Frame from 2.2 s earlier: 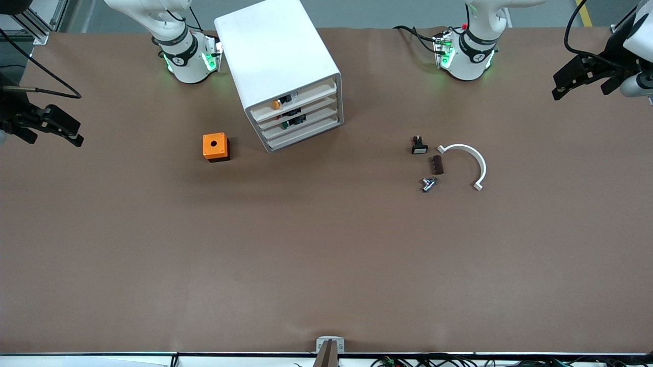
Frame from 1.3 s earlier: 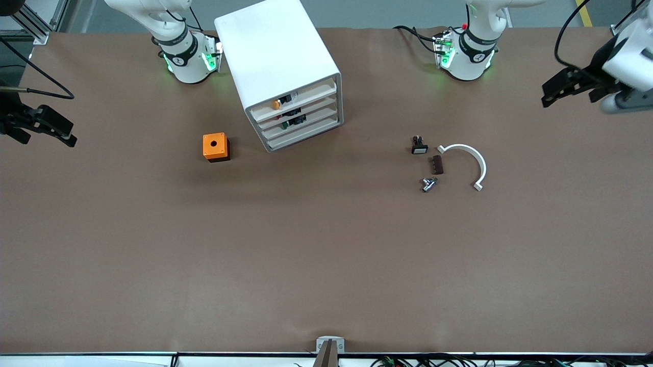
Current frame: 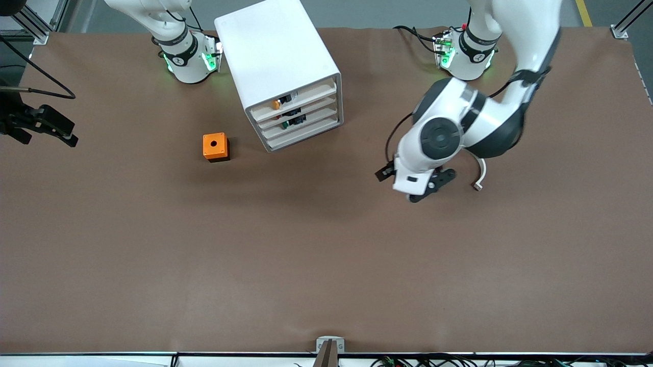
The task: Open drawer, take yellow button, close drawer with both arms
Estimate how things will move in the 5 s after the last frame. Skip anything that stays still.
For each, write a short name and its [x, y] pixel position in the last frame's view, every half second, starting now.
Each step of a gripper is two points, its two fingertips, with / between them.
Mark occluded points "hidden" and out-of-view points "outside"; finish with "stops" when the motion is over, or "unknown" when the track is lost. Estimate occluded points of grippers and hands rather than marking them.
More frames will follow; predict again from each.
white drawer: [283, 76] [283, 76] [283, 76] [283, 76] [283, 76] [283, 76] [283, 76] [283, 77] [284, 80] [296, 103] [302, 117]
yellow push button: [282, 101] [282, 101] [282, 101] [282, 101] [282, 101] [282, 101] [282, 101] [282, 101] [284, 103] [297, 125] [303, 138]
robot's left gripper: [384, 171]/[409, 154] [355, 167]/[368, 141] [337, 160]/[339, 132] [320, 155]/[318, 127] [316, 151]/[309, 126] [311, 140]/[303, 118] [316, 113]/[311, 97] [313, 100]/[310, 90] [314, 100]/[313, 97] [329, 128]/[328, 125] [335, 145]/[334, 141]
robot's right gripper: [31, 141]/[74, 143] [31, 141]/[74, 143] [31, 141]/[74, 143] [32, 141]/[74, 143] [32, 141]/[74, 143] [31, 141]/[74, 143] [31, 141]/[74, 143] [32, 140]/[74, 143] [33, 141]/[76, 143] [42, 150]/[83, 152] [64, 158]/[103, 160]

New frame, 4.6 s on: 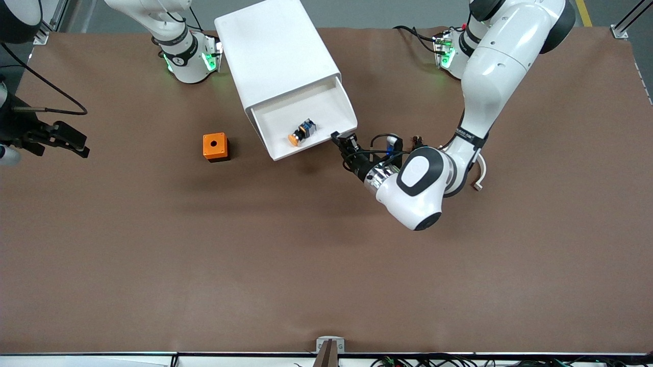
yellow push button: [302, 133] [304, 140] [304, 141] [304, 141] [304, 141] [304, 141] [304, 141] [303, 142] [254, 159] [184, 181] [152, 205]
robot's left gripper: [333, 135]/[332, 132] [335, 147]/[334, 141] [350, 171]/[347, 148] [380, 199]/[380, 172] [398, 204]/[399, 176] [399, 204]/[402, 175] [398, 202]/[403, 171] [393, 198]/[403, 169] [380, 200]/[392, 172] [373, 201]/[391, 176] [371, 202]/[395, 183]
robot's right gripper: [44, 152]/[86, 154] [77, 158]/[115, 162] [145, 151]/[178, 164] [207, 138]/[234, 157] [260, 130]/[283, 150] [289, 127]/[310, 147] [301, 128]/[320, 144] [304, 134]/[312, 141] [271, 143]/[280, 151] [190, 166]/[201, 171] [129, 196]/[140, 198]

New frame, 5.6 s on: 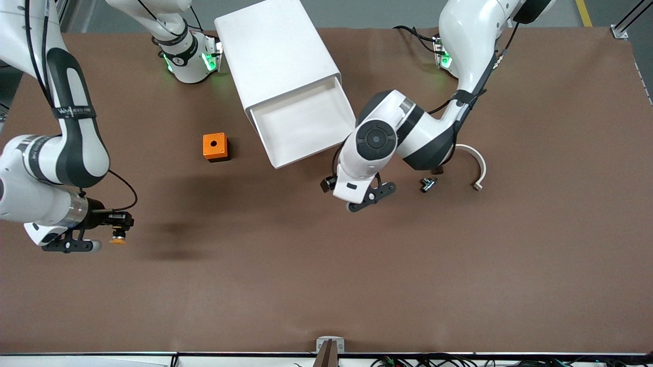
white drawer: [303, 119] [303, 119] [291, 96] [285, 82] [283, 77] stops
yellow push button: [118, 232] [134, 235] [144, 235] stops
robot's left gripper: [331, 186]/[358, 172] [313, 165]/[341, 153] [295, 137]/[322, 128] [288, 120]/[316, 112] [284, 112]/[311, 105] [288, 120]/[316, 111] [335, 175]/[363, 160] [413, 206]/[439, 183] [477, 198]/[508, 175] [548, 154]/[587, 136] [561, 110]/[605, 99]
robot's right gripper: [121, 222]/[131, 222] [135, 228]/[144, 228] [143, 228]/[152, 228] [139, 228]/[153, 229] [118, 232]/[144, 233] [94, 227]/[124, 225] [66, 202]/[99, 202] [44, 161]/[80, 163] [41, 144]/[77, 147] [43, 148]/[80, 149] [35, 149]/[75, 151]

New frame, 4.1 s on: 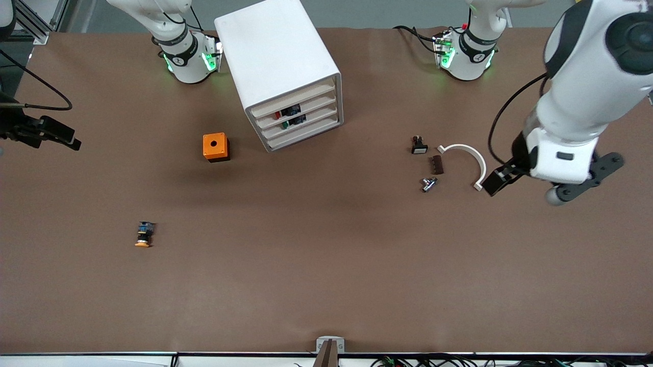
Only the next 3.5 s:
robot's left gripper: [490, 192]/[523, 170] [557, 144]/[598, 127] [556, 104]/[599, 94] [539, 93]/[582, 85] [540, 96]/[584, 89] [539, 101]/[583, 95] [539, 102]/[582, 97] [551, 102]/[594, 95]

